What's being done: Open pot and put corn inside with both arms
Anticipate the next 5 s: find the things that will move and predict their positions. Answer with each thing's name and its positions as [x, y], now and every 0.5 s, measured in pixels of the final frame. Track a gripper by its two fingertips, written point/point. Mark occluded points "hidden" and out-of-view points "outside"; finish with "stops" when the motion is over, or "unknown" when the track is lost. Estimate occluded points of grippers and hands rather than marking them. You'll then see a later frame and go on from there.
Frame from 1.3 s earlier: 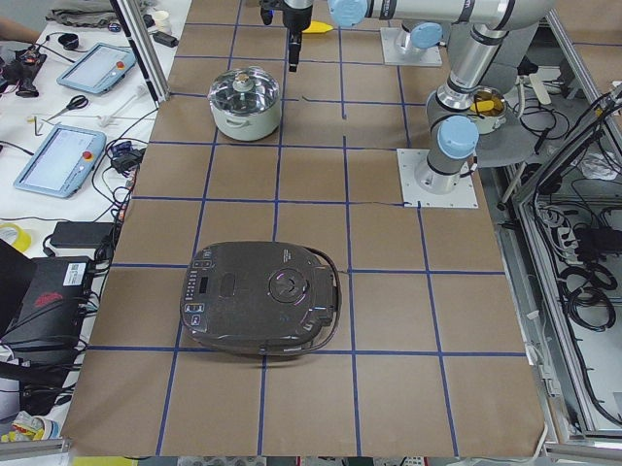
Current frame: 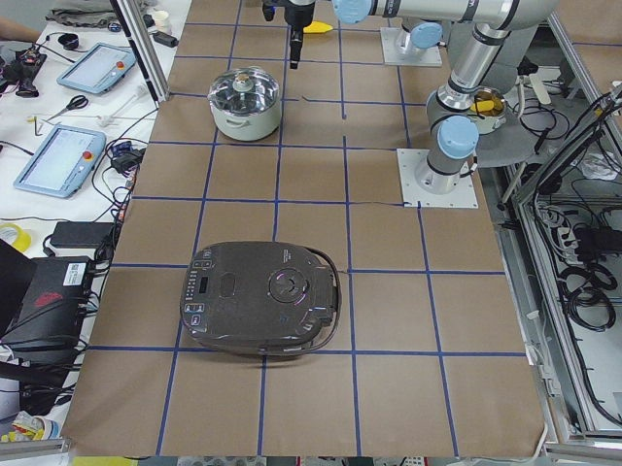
right gripper: [294, 69]/[294, 64] [294, 69]/[294, 64] [294, 69]/[294, 64] [291, 70]/[291, 65] [288, 71]/[288, 66] [286, 72]/[286, 67] [270, 76]/[270, 71] [249, 82]/[250, 76] [245, 83]/[246, 77] [241, 85]/[242, 78] [237, 86]/[238, 80]

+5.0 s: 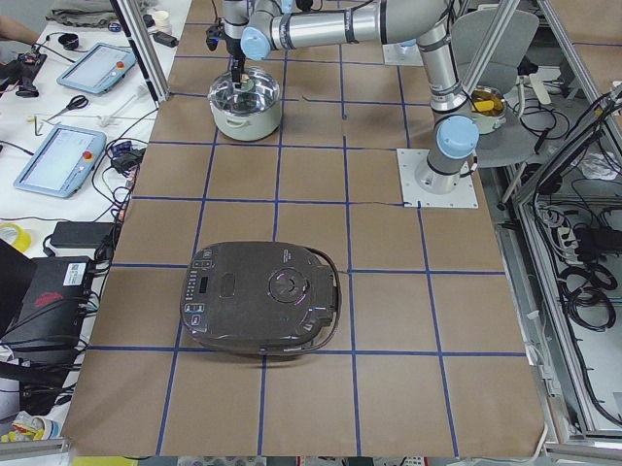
glass pot lid: [244, 90] [244, 89] [240, 84] [244, 108] [250, 142] [255, 175] [263, 184] [270, 193] [272, 196] stops
yellow corn cob: hidden hidden hidden hidden hidden [232, 56] [237, 77] [241, 98] [242, 103] stops
right gripper: [237, 86]/[238, 80] [238, 84]/[239, 79] [234, 77]/[235, 72] [238, 102]/[239, 97] [244, 137]/[244, 131] [250, 172]/[250, 165] [257, 181]/[257, 175] [264, 190]/[265, 183] [265, 194]/[266, 186] [264, 196]/[265, 187] [261, 189]/[262, 181]
left gripper: [305, 30]/[305, 25] [304, 20]/[304, 15] outside outside outside [233, 59]/[234, 54] [236, 66]/[237, 60] [239, 72]/[240, 66] outside outside outside

